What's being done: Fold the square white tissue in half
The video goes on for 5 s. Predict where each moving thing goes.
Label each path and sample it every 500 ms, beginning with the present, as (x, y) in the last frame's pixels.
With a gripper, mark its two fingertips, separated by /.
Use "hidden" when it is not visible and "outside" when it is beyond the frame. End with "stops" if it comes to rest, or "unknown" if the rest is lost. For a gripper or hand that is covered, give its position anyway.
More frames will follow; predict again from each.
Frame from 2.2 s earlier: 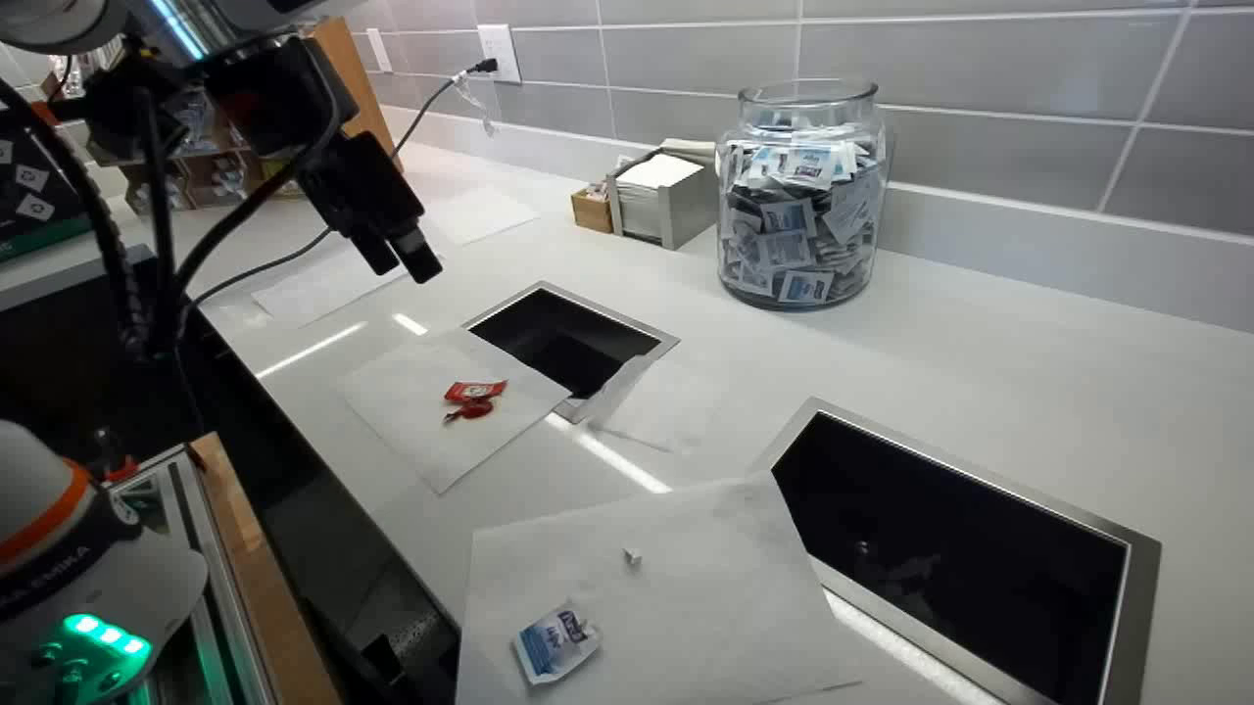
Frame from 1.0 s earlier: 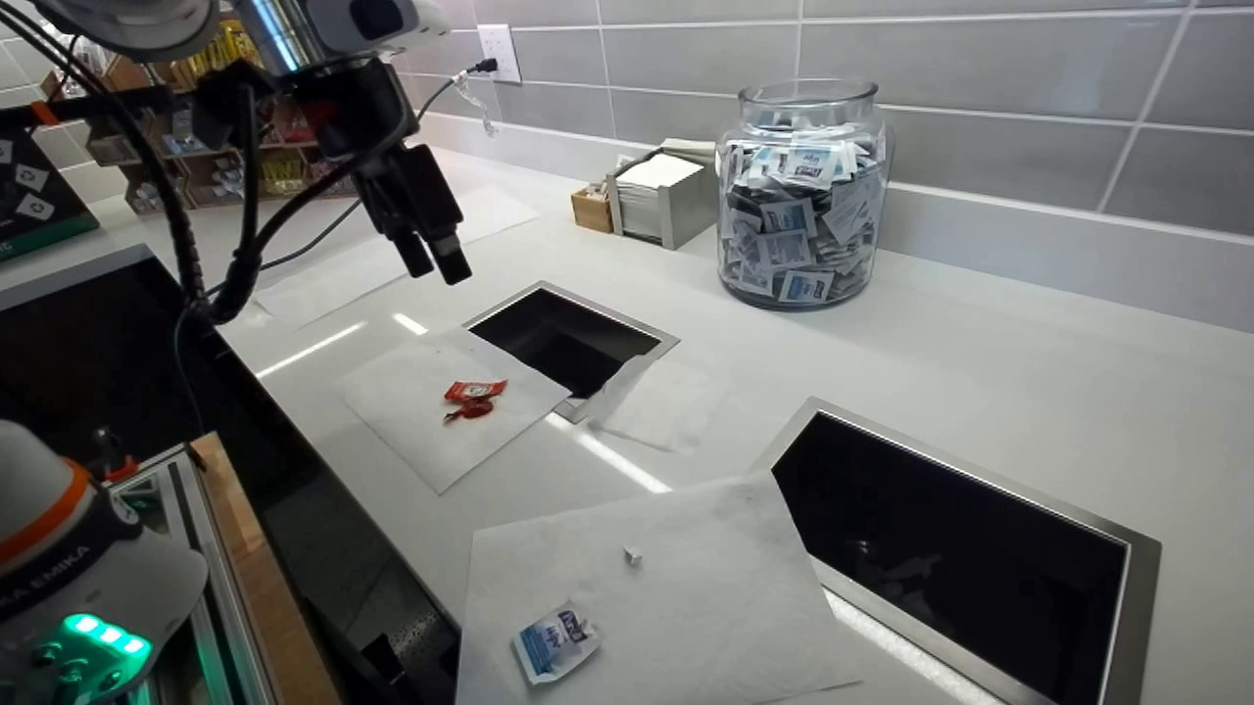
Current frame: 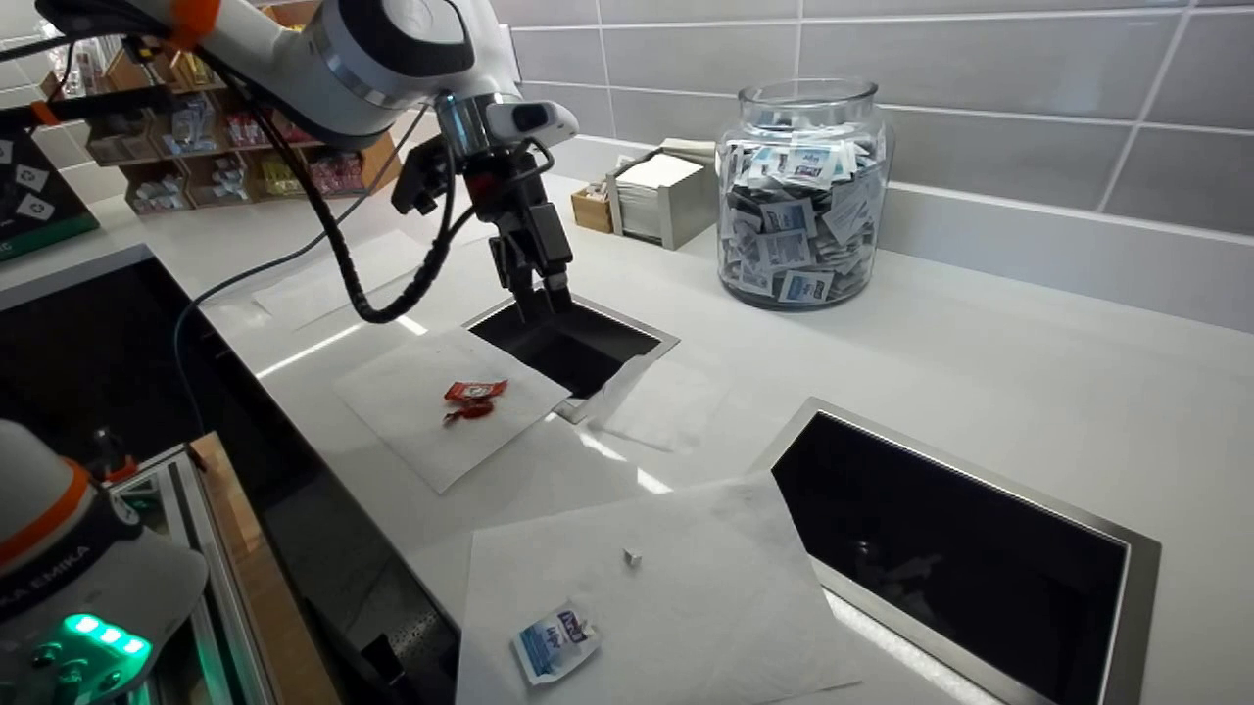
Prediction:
gripper: (566, 312)/(536, 321) (576, 317)/(546, 325) (612, 323)/(586, 333) (630, 329)/(604, 342) (635, 347)/(609, 365) (634, 367)/(616, 379) (632, 366)/(625, 372) (631, 363)/(627, 366) (655, 368)/(654, 368) (672, 352)/(672, 352) (651, 345)/(651, 345)

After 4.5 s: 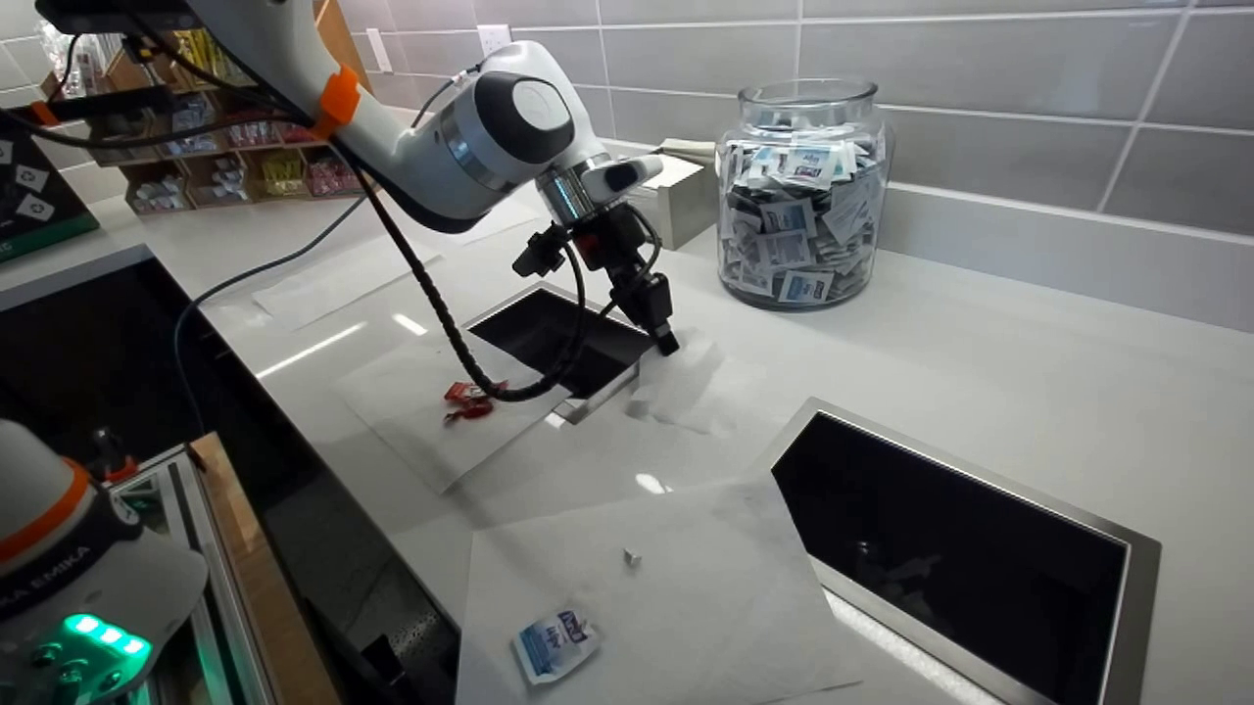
square white tissue: (676, 384) (654, 375) (633, 366) (640, 372) (649, 378) (660, 388) (668, 382) (676, 375) (694, 399) (709, 406) (719, 373)
gripper: (672, 351)/(672, 350) (649, 345)/(649, 344) (627, 334)/(627, 334) (637, 340)/(637, 340) (644, 342)/(644, 341) (653, 351)/(653, 350) (658, 348)/(658, 347) (672, 330)/(672, 330) (702, 364)/(702, 364) (725, 371)/(725, 370) (726, 332)/(726, 331)

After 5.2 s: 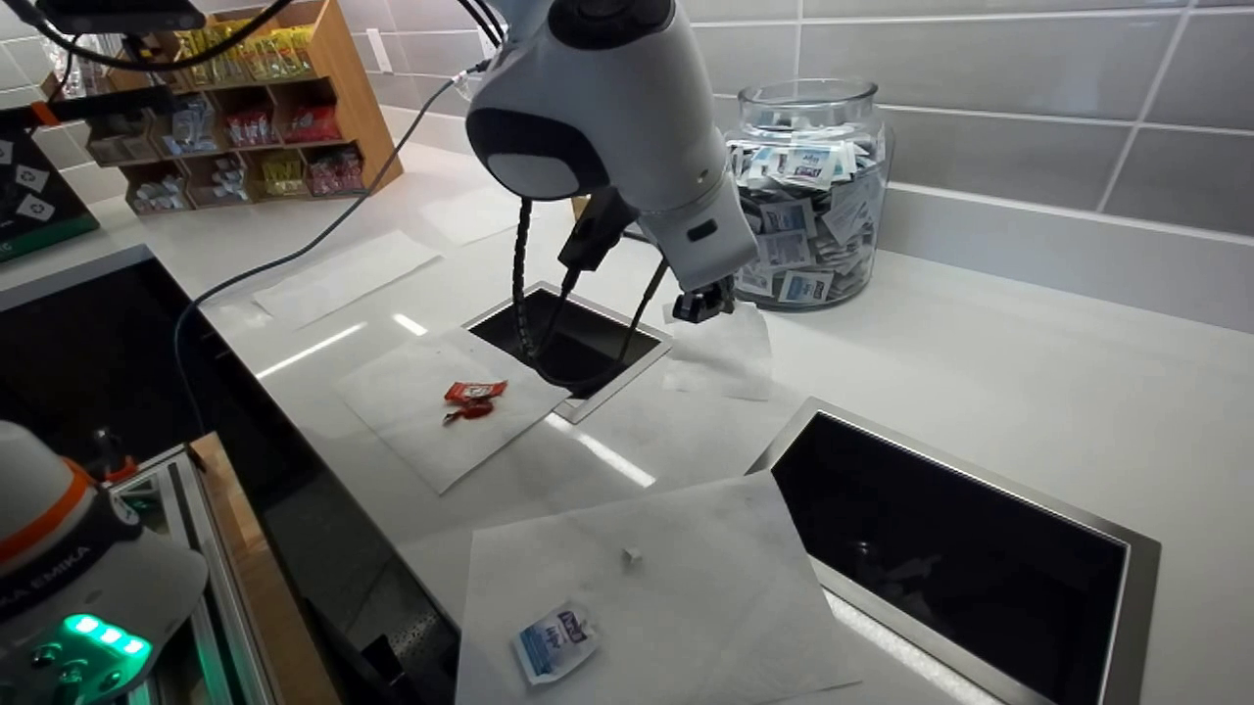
square white tissue: (719, 349) (729, 351) (731, 366) (727, 368) (725, 370) (718, 377) stops
gripper: (724, 309)/(724, 308) (738, 321)/(739, 320) (742, 353)/(742, 352) (738, 365)/(738, 364) (736, 370)/(736, 369) (723, 382)/(728, 375) (697, 397)/(722, 356) (668, 409)/(703, 352) (718, 397)/(740, 333) (747, 374)/(741, 317) (744, 358)/(717, 315)

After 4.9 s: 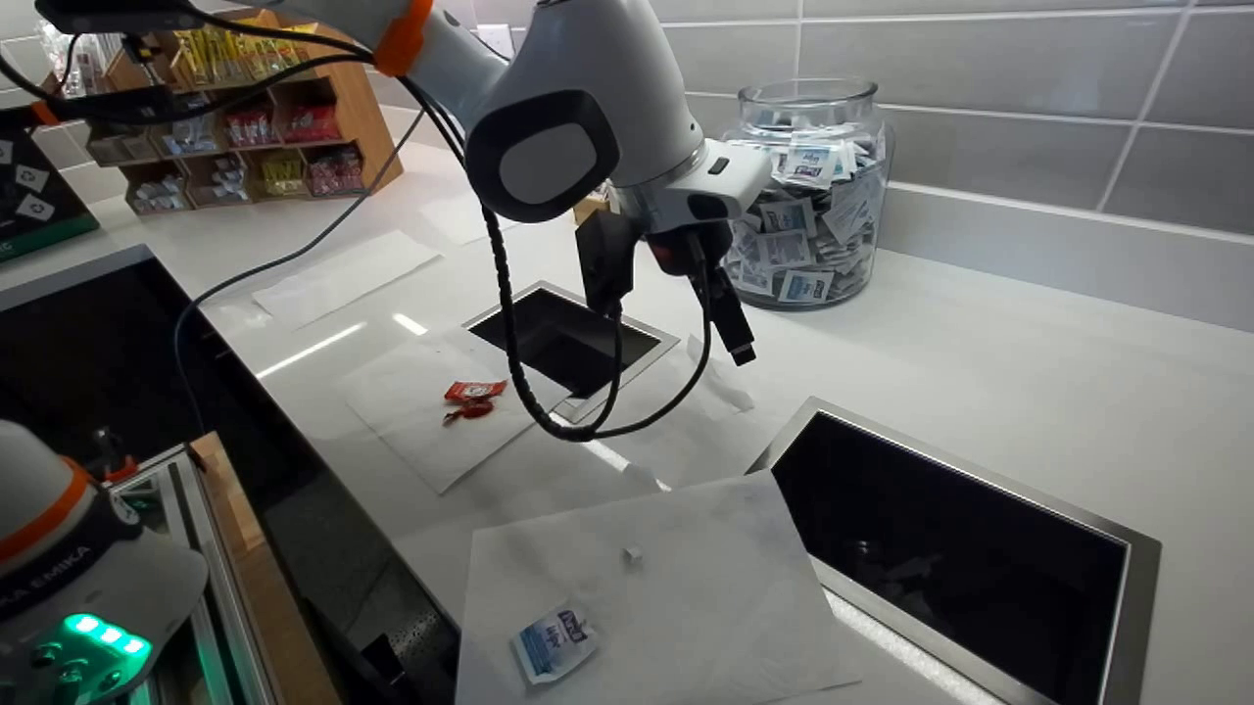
gripper: (745, 359)/(720, 314) (753, 357)/(716, 320) (755, 358)/(715, 323) (741, 375)/(701, 338) (725, 379)/(686, 341) (708, 391)/(671, 351) (708, 375)/(669, 335) (729, 351)/(687, 314) (739, 366)/(698, 330) (730, 383)/(689, 345) (711, 397)/(673, 356)

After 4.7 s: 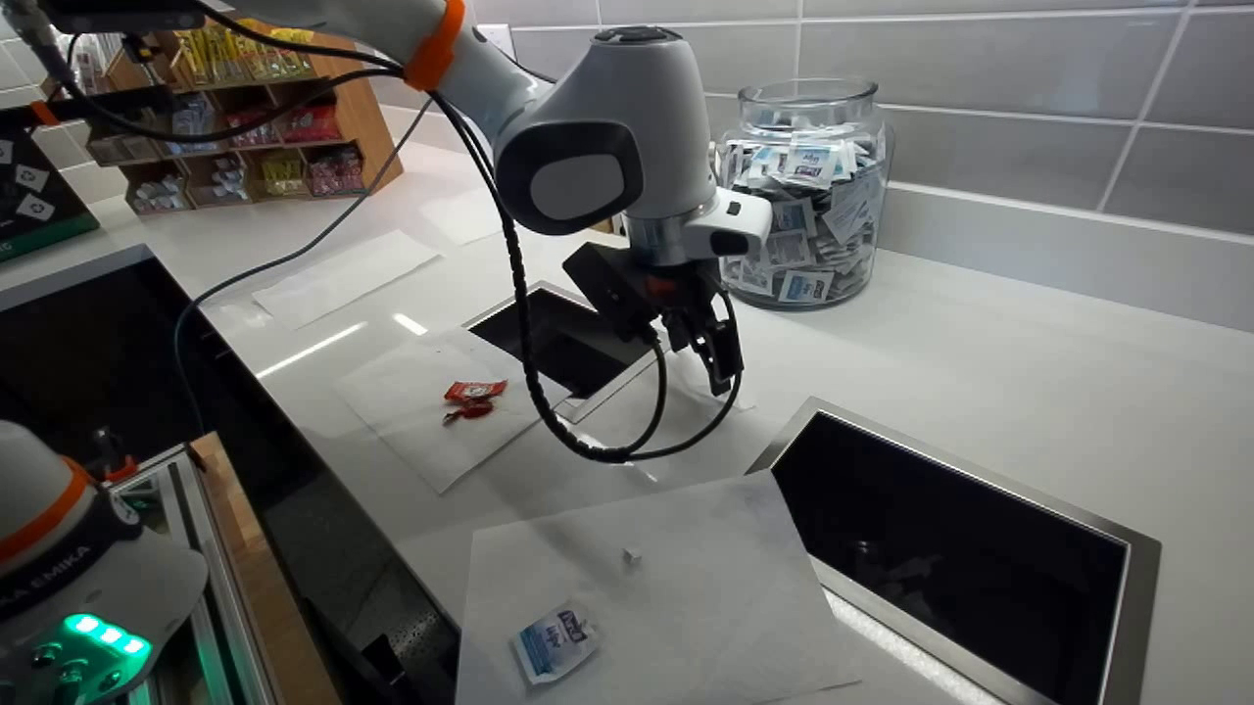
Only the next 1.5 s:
gripper: (721, 390)/(682, 351) (702, 404)/(663, 363) (700, 414)/(661, 374) (709, 375)/(667, 338)

